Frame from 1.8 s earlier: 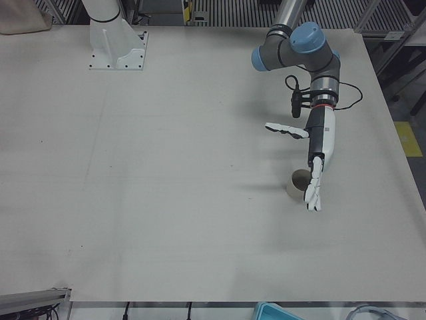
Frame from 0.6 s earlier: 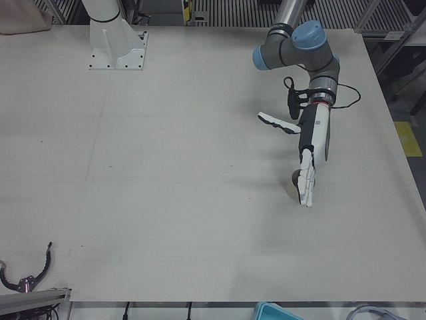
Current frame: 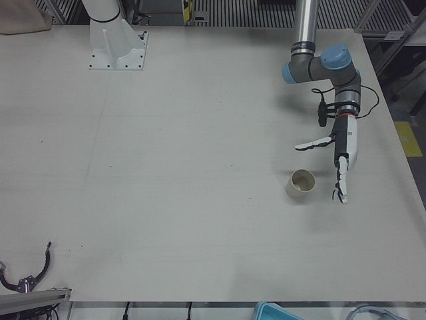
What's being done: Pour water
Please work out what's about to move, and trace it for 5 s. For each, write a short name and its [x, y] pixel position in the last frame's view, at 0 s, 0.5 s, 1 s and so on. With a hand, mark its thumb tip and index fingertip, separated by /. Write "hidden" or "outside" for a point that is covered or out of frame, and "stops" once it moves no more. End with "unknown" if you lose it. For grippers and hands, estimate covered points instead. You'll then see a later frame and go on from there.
right robot hand: [296, 147]/[344, 202] [301, 147]/[349, 206] [302, 148]/[348, 210] [297, 152]/[338, 213] [292, 155]/[328, 217] [288, 159]/[319, 219] [285, 161]/[312, 219] [283, 164]/[306, 217] [282, 164]/[300, 212] [282, 164]/[295, 202] [282, 164]/[291, 191]

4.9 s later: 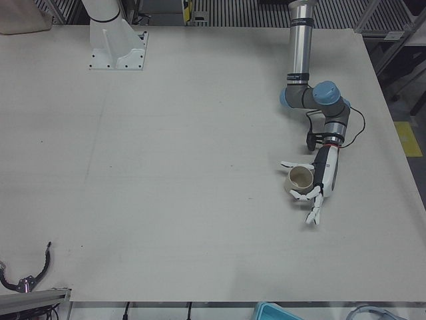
beige cup: [299, 181] [301, 180] [304, 180] [306, 177] [308, 173] [310, 171] stops
right robot hand: [282, 163]/[291, 191] [284, 168]/[294, 191] [287, 172]/[297, 191] [289, 171]/[300, 188] [290, 168]/[302, 185] [292, 167]/[304, 183] stops

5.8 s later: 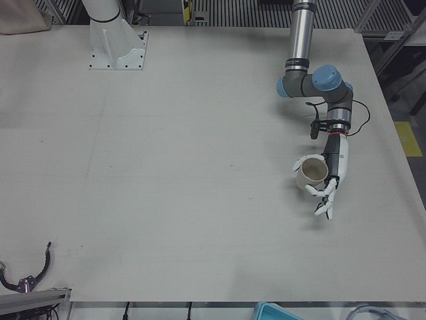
beige cup: [312, 174] [271, 174] [229, 175] [188, 175] [140, 160] [92, 145] [67, 135] [65, 130] [62, 125] [91, 140] [131, 162]
right robot hand: [294, 170]/[306, 186] [258, 166]/[262, 186] [223, 162]/[218, 187] [188, 158]/[174, 187] [141, 147]/[126, 169] [94, 135]/[77, 152] [69, 127]/[51, 140] [67, 122]/[49, 135] [64, 118]/[47, 131] [93, 130]/[76, 147] [133, 149]/[115, 170]

